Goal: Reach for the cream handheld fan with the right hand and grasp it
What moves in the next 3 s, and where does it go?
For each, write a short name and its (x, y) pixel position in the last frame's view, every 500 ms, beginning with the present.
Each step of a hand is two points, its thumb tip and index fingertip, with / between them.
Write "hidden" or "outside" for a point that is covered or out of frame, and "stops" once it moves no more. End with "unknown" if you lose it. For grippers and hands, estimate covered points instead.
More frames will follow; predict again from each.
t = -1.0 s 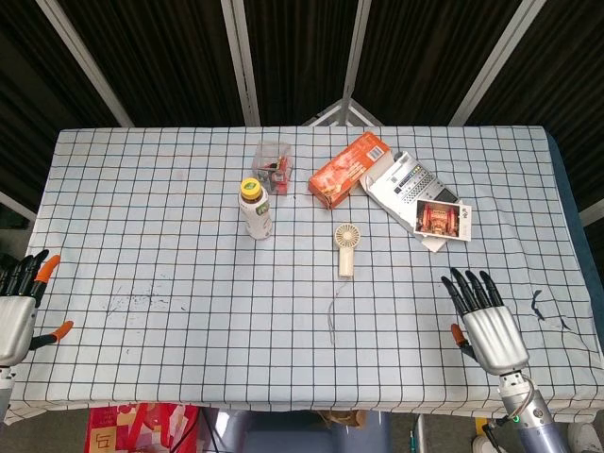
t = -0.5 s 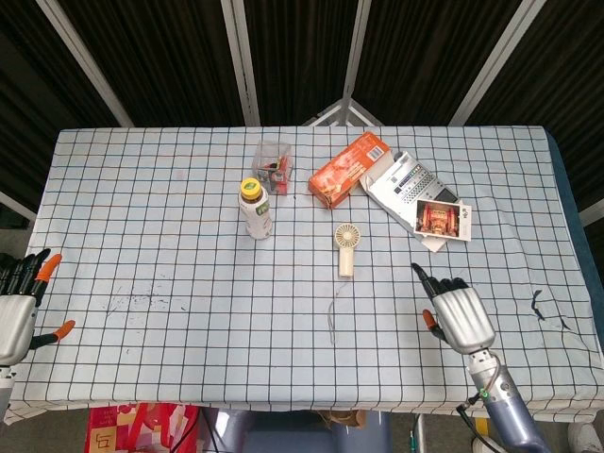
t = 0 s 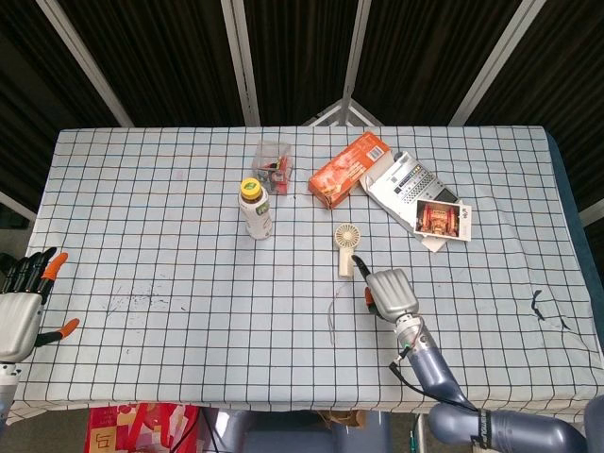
right robot hand: (367, 290)/(354, 256) (355, 278)/(343, 248) (356, 276)/(346, 246) (357, 279)/(347, 248) stops

